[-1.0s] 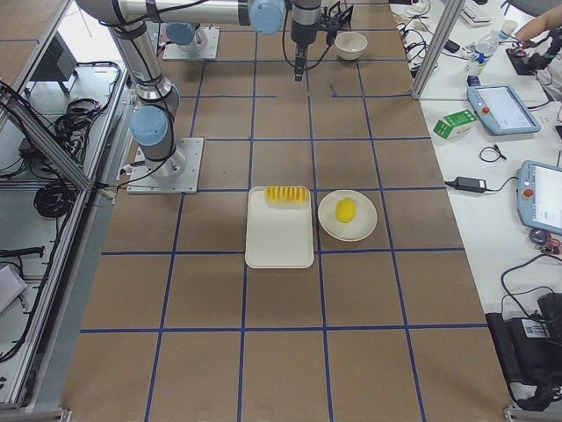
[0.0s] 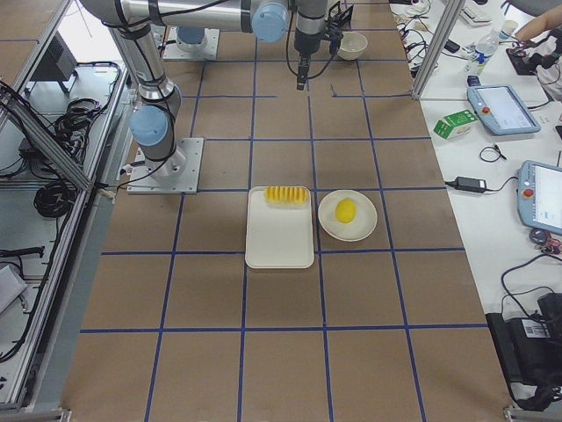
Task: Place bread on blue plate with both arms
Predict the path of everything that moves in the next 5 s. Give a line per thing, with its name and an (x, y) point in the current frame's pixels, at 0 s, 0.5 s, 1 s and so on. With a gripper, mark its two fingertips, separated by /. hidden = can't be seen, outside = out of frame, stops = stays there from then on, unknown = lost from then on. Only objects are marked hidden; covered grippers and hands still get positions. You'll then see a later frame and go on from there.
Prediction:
ridged yellow bread: (286, 194) (286, 194) (286, 194) (286, 194) (286, 195) (286, 196) (285, 197) (291, 191) (298, 176) (308, 145) (312, 118)
left gripper (near arm): (300, 90)/(300, 86) (303, 129)/(303, 125) (298, 161)/(298, 155) (292, 192)/(292, 186) (289, 196)/(289, 190) (285, 199)/(285, 193) (281, 203)/(282, 197) (287, 196)/(288, 190) (296, 180)/(296, 174) (306, 148)/(306, 143) (310, 121)/(310, 117)
right gripper (far arm): outside outside outside outside outside outside outside outside (296, 5)/(296, 2) (300, 23)/(300, 19) (305, 46)/(305, 41)

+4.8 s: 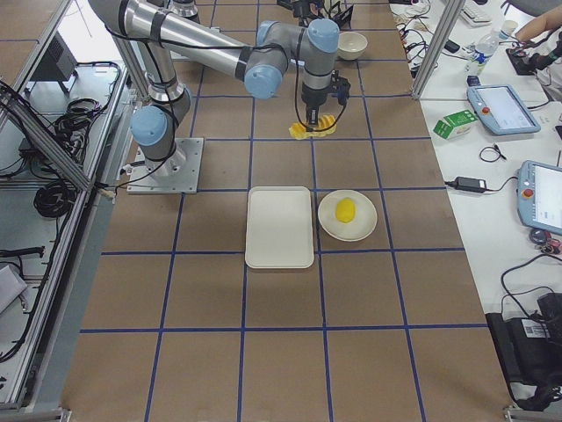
ridged yellow bread: (313, 127) (312, 105) (312, 84) (310, 79) (308, 74) (307, 79) (307, 87) stops
left gripper (near arm): (311, 130)/(311, 126) (310, 109)/(310, 104) (309, 88)/(309, 84) (308, 82)/(308, 78) (307, 76)/(307, 72) (308, 79)/(308, 74) (309, 82)/(309, 77) (307, 84)/(307, 79) (303, 84)/(303, 79) (300, 84)/(300, 80) (299, 84)/(299, 79)
right gripper (far arm): (304, 37)/(304, 33) (306, 58)/(306, 54) (308, 77)/(308, 74) (308, 77)/(308, 73) (308, 77)/(308, 73) (308, 69)/(308, 65) (307, 61)/(307, 56) outside outside outside outside

